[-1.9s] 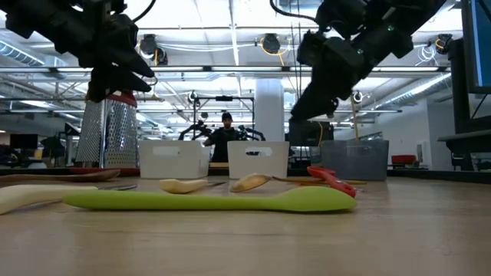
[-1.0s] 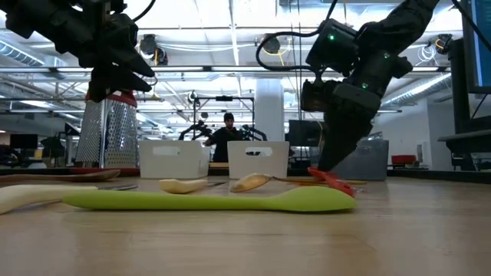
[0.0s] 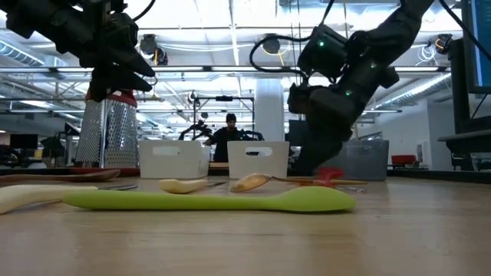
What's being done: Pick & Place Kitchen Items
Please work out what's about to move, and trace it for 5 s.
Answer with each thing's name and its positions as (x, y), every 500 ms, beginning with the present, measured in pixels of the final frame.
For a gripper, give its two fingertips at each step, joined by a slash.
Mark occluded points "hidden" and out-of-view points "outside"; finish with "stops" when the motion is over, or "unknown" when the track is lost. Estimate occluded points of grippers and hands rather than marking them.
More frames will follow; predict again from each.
robot's right gripper: (296, 170)/(298, 175) (309, 171)/(311, 175) (301, 166)/(305, 169) (294, 161)/(302, 168) (278, 147)/(286, 156) (260, 125)/(272, 142) (259, 117)/(268, 129) (275, 124)/(290, 133) (286, 152)/(303, 158) (287, 159)/(308, 165) (286, 178)/(307, 183)

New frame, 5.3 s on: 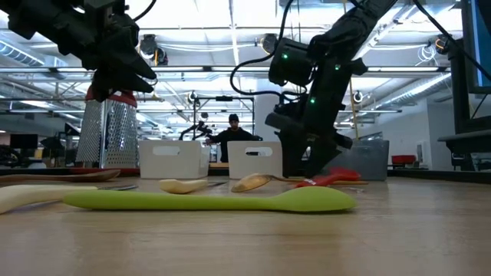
red scissors: (328, 179) (328, 179) (328, 179) (328, 179) (328, 179) (319, 174) (319, 179) stops
orange-handled metal spoon: (324, 185) (324, 185) (323, 185) (322, 185) (319, 184) (285, 173) (255, 159) (220, 121) (201, 78) (197, 67) (196, 69)
light wooden spoon: (287, 182) (287, 182) (287, 182) (287, 182) (287, 182) (275, 178) (278, 183) stops
robot's left gripper: (154, 89)/(156, 77) (154, 89)/(156, 77) (154, 89)/(156, 77) (154, 89)/(156, 77) (154, 89)/(156, 77) (154, 89)/(156, 77) (154, 89)/(156, 77) (164, 75)/(166, 62) (172, 68)/(175, 52) (189, 90)/(197, 59) (202, 91)/(211, 54)
robot's right gripper: (285, 177)/(306, 180) (284, 182)/(304, 186) (284, 189)/(303, 191) (291, 199)/(305, 199) (294, 198)/(298, 198) (262, 175)/(264, 176) (234, 146)/(236, 147) (205, 100)/(206, 102) (195, 60)/(196, 63) stops

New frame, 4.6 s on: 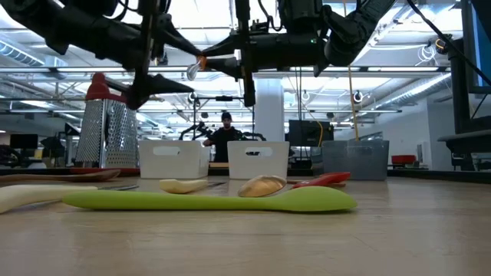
orange-handled metal spoon: (196, 67) (196, 69) (192, 72) (190, 78) (181, 86) (168, 85) (159, 80) (175, 81) (182, 103) (179, 126) (177, 144)
robot's left gripper: (195, 88)/(203, 54) (202, 98)/(212, 65) (212, 79)/(212, 77) (211, 81)/(211, 81) (203, 95)/(203, 95) (189, 93)/(189, 93) (189, 97)/(189, 97) (196, 94)/(196, 94) (181, 116)/(181, 116) (178, 134)/(178, 134) (172, 140)/(172, 140)
robot's right gripper: (195, 56)/(196, 59) (196, 57)/(196, 60) (196, 59)/(197, 62) (193, 52)/(196, 67) (193, 64)/(199, 84) (194, 63)/(198, 83) (201, 41)/(202, 62) (257, 32)/(255, 50) (292, 33)/(289, 49) stops

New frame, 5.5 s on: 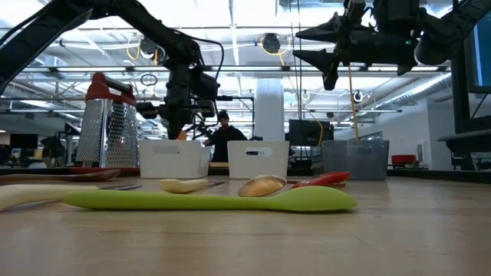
orange-handled metal spoon: (176, 145) (177, 146) (176, 159) stops
robot's left gripper: (169, 139)/(169, 139) (169, 140)/(170, 140) (168, 143)/(173, 143) (166, 130)/(174, 129) (173, 86)/(181, 84) (200, 61)/(208, 58) (193, 66)/(201, 63) (188, 87)/(195, 82) (170, 98)/(176, 90) (142, 89)/(145, 80) (116, 83)/(116, 73)
robot's right gripper: (294, 36)/(292, 52) (294, 36)/(292, 52) (294, 36)/(292, 52) (294, 38)/(292, 54) (294, 43)/(292, 59) (294, 44)/(292, 60) (294, 44)/(292, 60) (294, 45)/(292, 61) (298, 36)/(294, 56) (301, 8)/(294, 31) (292, 4)/(291, 30)

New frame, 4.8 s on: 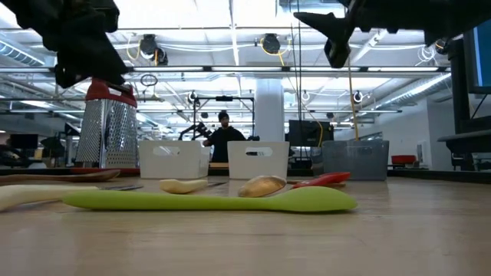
robot's left gripper: (126, 83)/(127, 73) (109, 80)/(109, 71) (113, 74)/(113, 66) (93, 63)/(90, 55) (84, 57)/(79, 48) (84, 57)/(79, 48) (83, 57)/(79, 48) (84, 56)/(79, 47) stops
robot's right gripper: outside/(292, 15) (293, 14)/(298, 38) (299, 30)/(307, 54) (292, 36)/(301, 58) (280, 13)/(287, 36) (278, 10)/(285, 34) (282, 4)/(292, 27) (287, 42)/(305, 60) (324, 106)/(349, 115) (307, 131)/(331, 142) (307, 141)/(332, 152)

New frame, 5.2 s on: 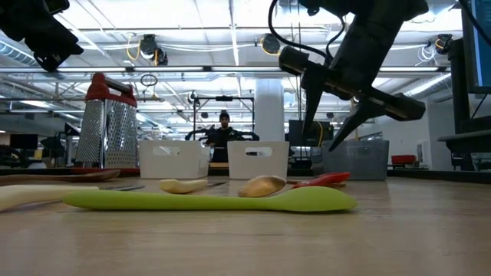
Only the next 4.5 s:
red scissors: (320, 181) (320, 181) (320, 181) (320, 181) (320, 181) (319, 182) (316, 182) (328, 174) (345, 162) (357, 153)
light wooden spoon: (282, 186) (282, 186) (282, 186) (282, 186) (282, 186) (282, 186) (282, 186) (295, 186) (312, 186) (325, 186)
robot's right gripper: (303, 140)/(327, 152) (306, 142)/(330, 153) (313, 146)/(337, 156) (307, 161)/(329, 173) (312, 171)/(335, 182) (315, 189)/(334, 198) (322, 191)/(325, 193) (321, 181)/(325, 183) (320, 173)/(323, 175) (353, 153)/(356, 155)

